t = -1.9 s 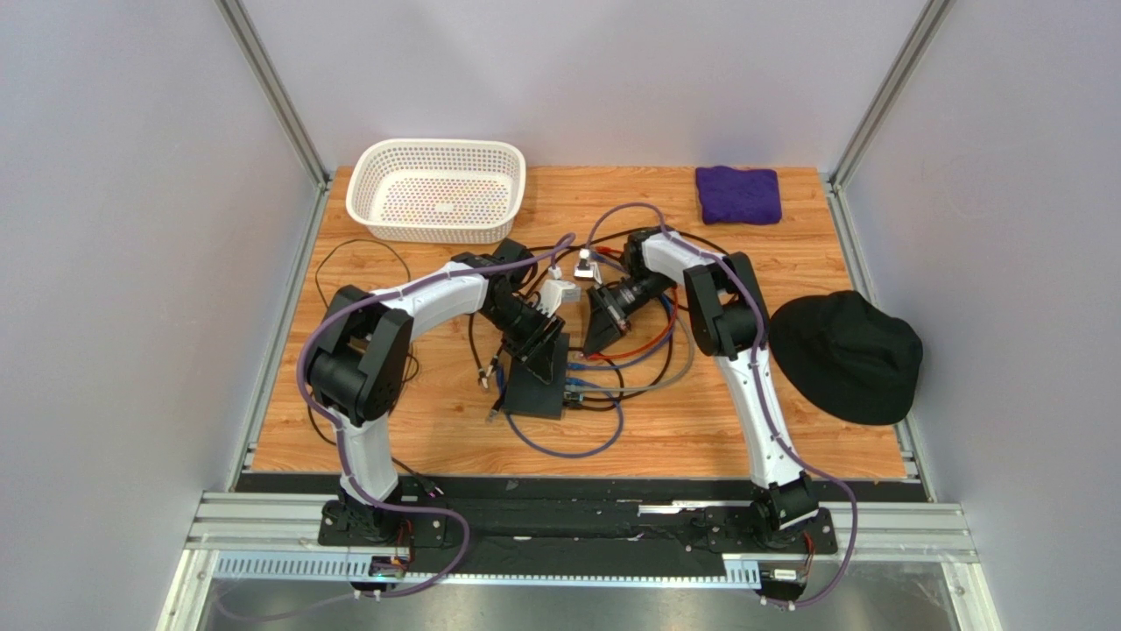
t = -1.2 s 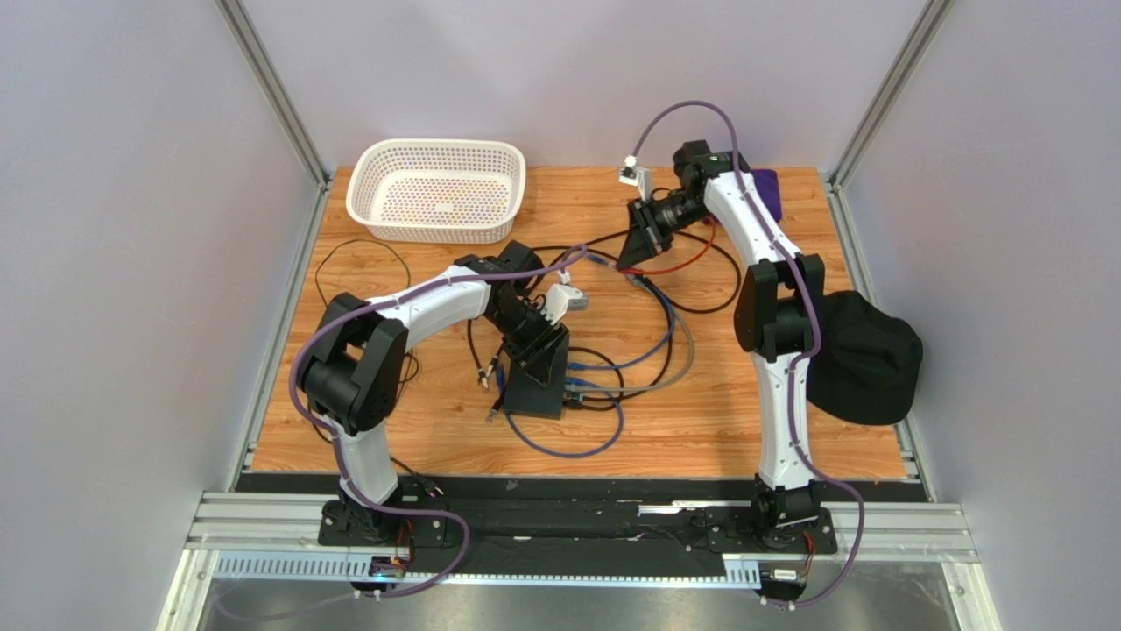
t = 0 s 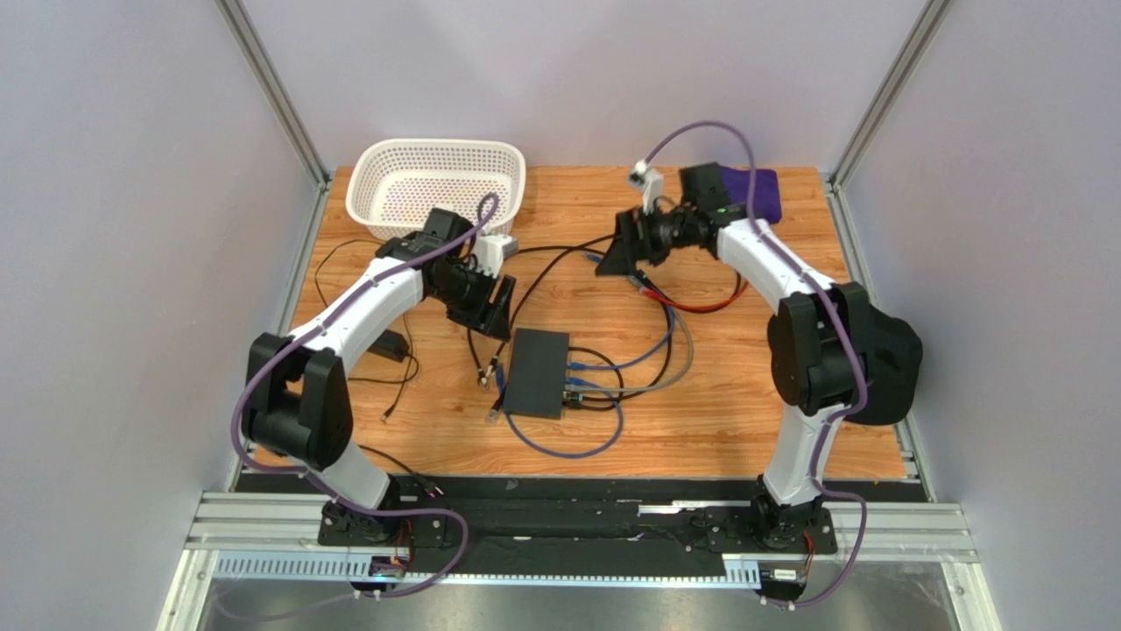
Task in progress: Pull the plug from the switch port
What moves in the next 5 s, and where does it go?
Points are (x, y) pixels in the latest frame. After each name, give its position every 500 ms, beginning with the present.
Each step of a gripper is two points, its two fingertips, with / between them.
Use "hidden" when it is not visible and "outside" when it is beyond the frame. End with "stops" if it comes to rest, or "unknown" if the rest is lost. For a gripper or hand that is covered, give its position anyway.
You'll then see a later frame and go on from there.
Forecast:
robot's left gripper: (488, 329)/(509, 338) (512, 355)/(528, 360) (514, 362)/(525, 364) (512, 361)/(524, 364) (529, 329)/(529, 329) (536, 357)/(536, 357) stops
robot's right gripper: (596, 271)/(618, 260) (576, 329)/(588, 326) (577, 358)/(586, 356) (574, 370)/(581, 369) (571, 368)/(578, 368) stops

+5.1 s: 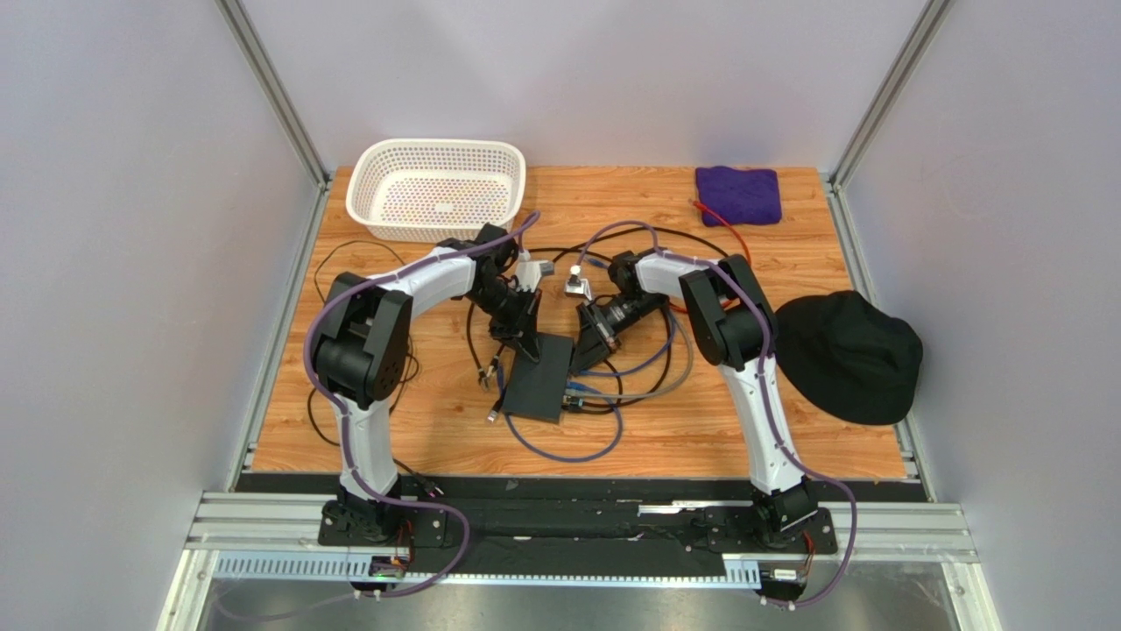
blue ethernet cable: (638, 324) (638, 324) (638, 325) (644, 317) (659, 269) (679, 247) (712, 231) (736, 253) (716, 292) (727, 289) (727, 289)
robot's left gripper: (537, 358)/(537, 358) (536, 357)/(536, 357) (537, 358)/(537, 358) (536, 357)/(536, 357) (536, 349)/(536, 349) (534, 332)/(534, 332) (535, 333)/(535, 333) (534, 335)/(535, 335) (513, 336)/(527, 345) (506, 365)/(522, 373) (528, 348)/(538, 350)
robot's right gripper: (572, 374)/(573, 374) (574, 373)/(574, 373) (575, 373)/(575, 374) (580, 373)/(580, 373) (616, 237)/(616, 237) (625, 197)/(625, 197) (668, 129)/(669, 129) (665, 210)/(669, 210) (633, 240)/(655, 241) (590, 366)/(600, 365) (588, 356)/(598, 354)

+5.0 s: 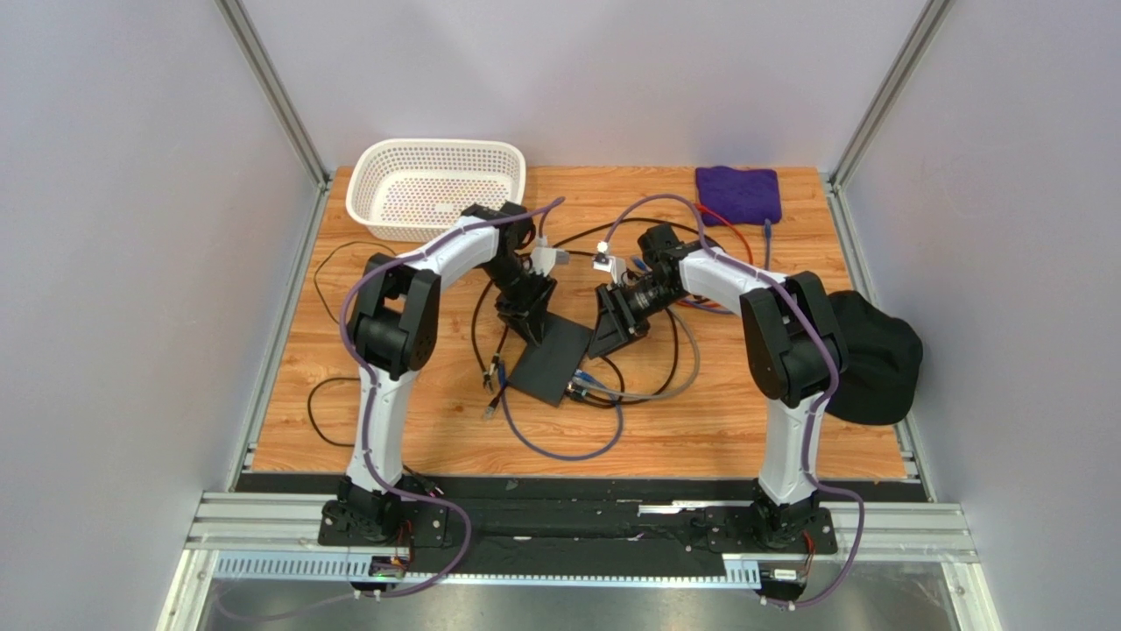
robot's left gripper: (529, 340)/(539, 342) (532, 333)/(540, 335) (535, 365)/(544, 366) (537, 376)/(547, 374) stops
robot's right gripper: (588, 356)/(598, 355) (586, 365)/(595, 365) (580, 374)/(588, 375) (572, 373)/(578, 375) (573, 374)/(578, 377) stops

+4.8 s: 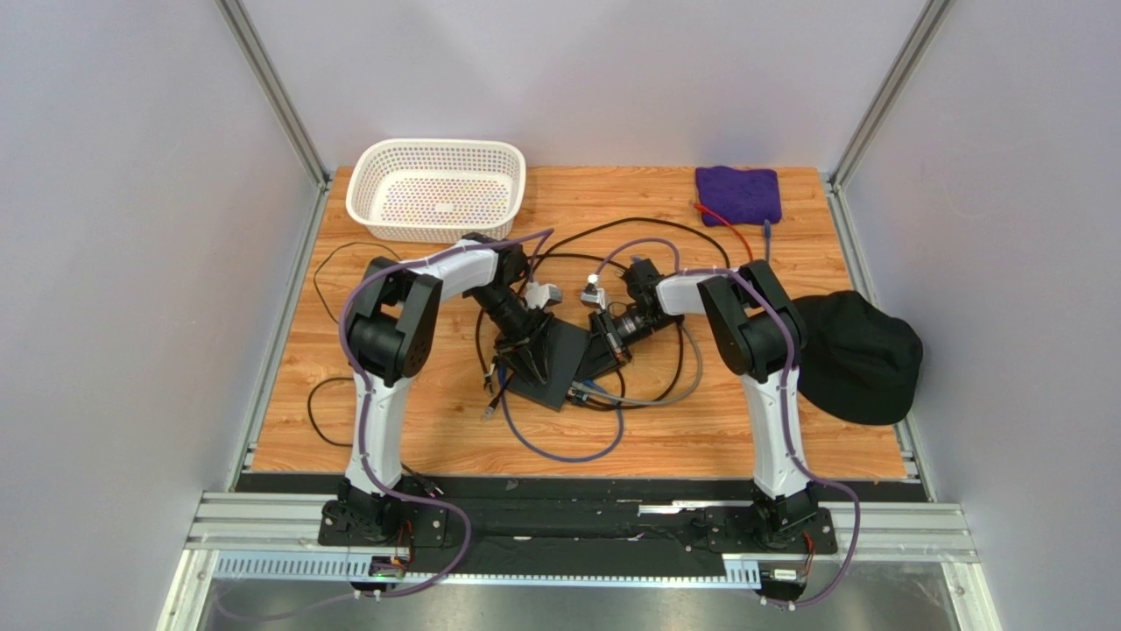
blue ethernet cable: (564, 424) (569, 414) (588, 362) stops
gray ethernet cable: (662, 358) (662, 358) (662, 328) (652, 316) (652, 315) (652, 317) (657, 328) stops
black ethernet cable: (587, 317) (587, 317) (580, 307) stops
robot's left gripper: (534, 383)/(545, 381) (531, 384)/(541, 382) (538, 359)/(549, 360) (535, 310)/(546, 313) (523, 329)/(535, 331) (522, 335)/(536, 335) (538, 320)/(550, 321) (523, 303)/(528, 304) (536, 347)/(539, 347) (540, 355)/(544, 356) (541, 356)/(545, 357)
robot's right gripper: (579, 379)/(580, 380) (604, 357)/(605, 358) (612, 268)/(612, 267) (629, 260)/(642, 256) (608, 288)/(616, 279) (595, 342)/(603, 337) (585, 379)/(596, 371) (596, 342)/(605, 341) (586, 355)/(593, 357) (575, 359)/(579, 360) (575, 357)/(579, 359)

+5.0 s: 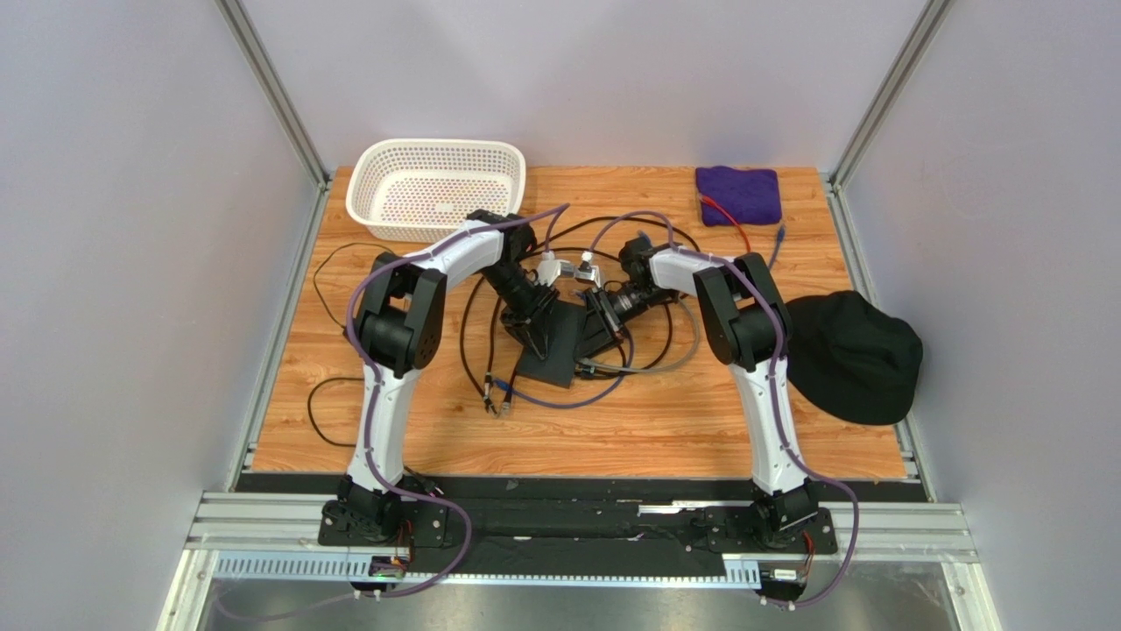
red ethernet cable: (713, 256) (713, 256) (713, 256) (713, 256) (713, 256) (713, 256) (713, 255) (713, 252) (713, 251) (715, 245) (718, 232)
gray ethernet cable: (659, 328) (659, 328) (659, 328) (659, 328) (659, 328) (659, 324) (659, 327) (660, 323) (674, 333) (702, 300) (719, 325)
robot's right gripper: (575, 357)/(578, 359) (578, 360)/(580, 361) (579, 360)/(581, 360) (581, 362)/(581, 362) (583, 361)/(583, 361) (583, 355)/(583, 355) (585, 361)/(585, 361) (586, 355)/(586, 355) (596, 360)/(596, 360) (635, 287)/(635, 287) (663, 257)/(679, 256)

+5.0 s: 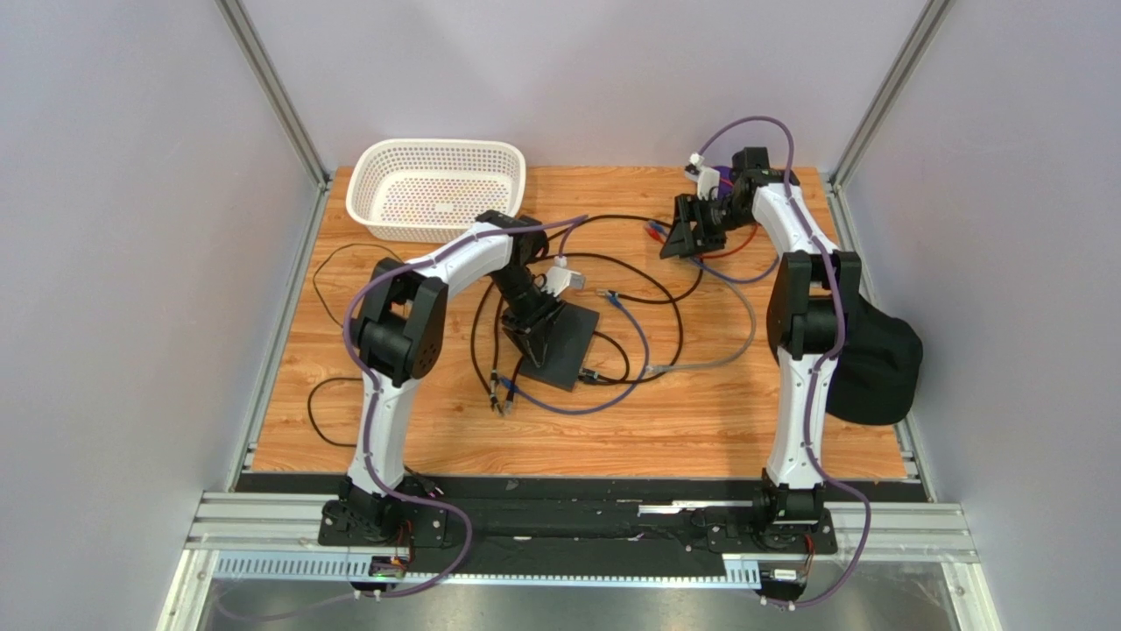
robot's right gripper: (662, 255)/(679, 255) (643, 237)/(656, 224) (594, 345)/(600, 342) (620, 306)/(651, 291) (629, 252)/(650, 241) (599, 371)/(609, 365) (589, 373)/(597, 370) (583, 374)/(588, 372) stops

